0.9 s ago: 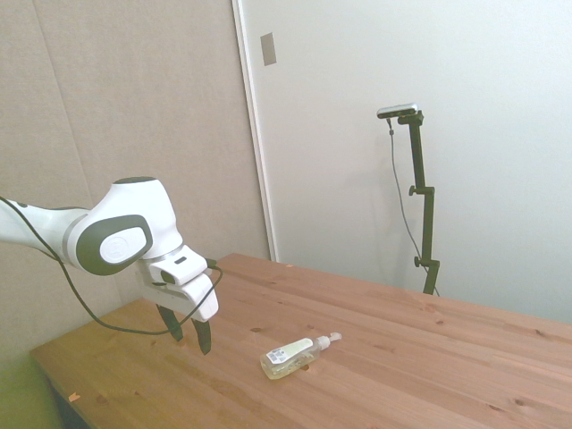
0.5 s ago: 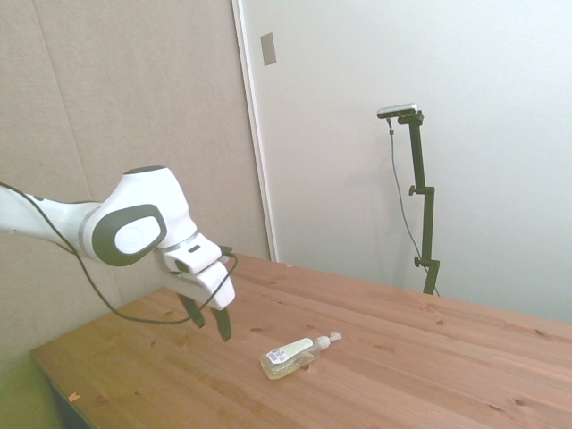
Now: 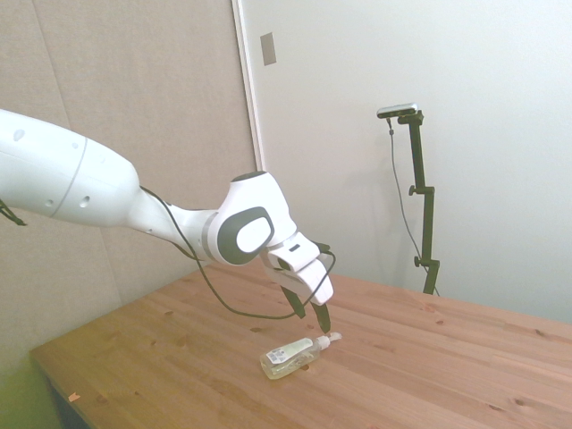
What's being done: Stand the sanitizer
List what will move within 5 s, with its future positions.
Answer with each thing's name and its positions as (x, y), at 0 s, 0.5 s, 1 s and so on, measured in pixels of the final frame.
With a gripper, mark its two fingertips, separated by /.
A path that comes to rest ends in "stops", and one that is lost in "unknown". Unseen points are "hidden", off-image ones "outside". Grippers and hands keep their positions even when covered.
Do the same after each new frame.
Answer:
clear sanitizer pump bottle: (296, 357) (296, 357) (296, 357) (296, 357) (299, 352) (312, 323) (325, 294) (329, 282) (330, 299) stops
gripper: (323, 326)/(301, 313) (342, 339)/(322, 325) (346, 351)/(326, 335) (342, 350)/(330, 339) (341, 345)/(337, 341) (344, 318)/(343, 318) (338, 256)/(338, 256) (329, 247)/(329, 247) (327, 266)/(327, 266) (327, 269)/(325, 267) (327, 270)/(321, 262)

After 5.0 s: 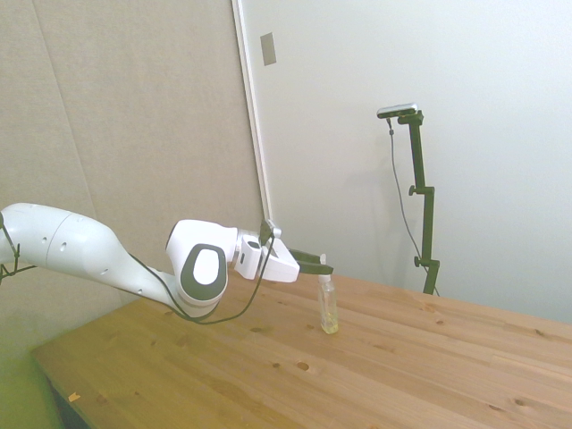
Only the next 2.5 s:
gripper: (327, 270)/(321, 262) (315, 275)/(303, 263) (289, 282)/(275, 273) (244, 292)/(226, 285) (201, 304)/(178, 299) (197, 309)/(170, 304)

